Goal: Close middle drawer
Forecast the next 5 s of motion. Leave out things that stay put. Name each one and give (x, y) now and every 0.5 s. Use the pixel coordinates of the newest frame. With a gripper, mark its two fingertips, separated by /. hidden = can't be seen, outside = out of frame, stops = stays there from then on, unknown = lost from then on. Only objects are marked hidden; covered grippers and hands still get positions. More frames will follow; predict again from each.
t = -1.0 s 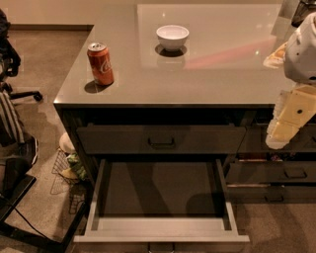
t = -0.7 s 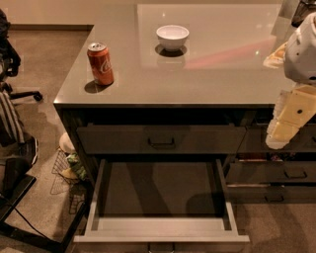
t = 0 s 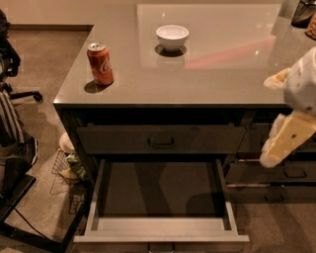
gray drawer with metal handle: (161, 202) (161, 202) (161, 202) (161, 202) (161, 202) (161, 202) (161, 202) (161, 202) (161, 202) (161, 198) (161, 188)
robot gripper: (265, 83)/(266, 164) (254, 139)/(250, 183) (248, 178)/(243, 201) (243, 208)/(241, 218) (238, 221)/(237, 228) (233, 235)/(232, 240) (227, 242)/(226, 246) (220, 248)/(218, 251) (215, 251)/(214, 251) (206, 244)/(205, 248) (201, 229)/(200, 233)

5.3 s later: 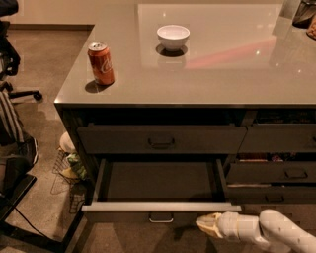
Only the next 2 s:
gray drawer with metal handle: (161, 181) (160, 160) (160, 158) (160, 157) (160, 154)
robot gripper: (197, 220)/(197, 223) (195, 213)/(194, 216) (196, 209)/(195, 211) (198, 192)/(198, 195) (201, 181)/(201, 184)

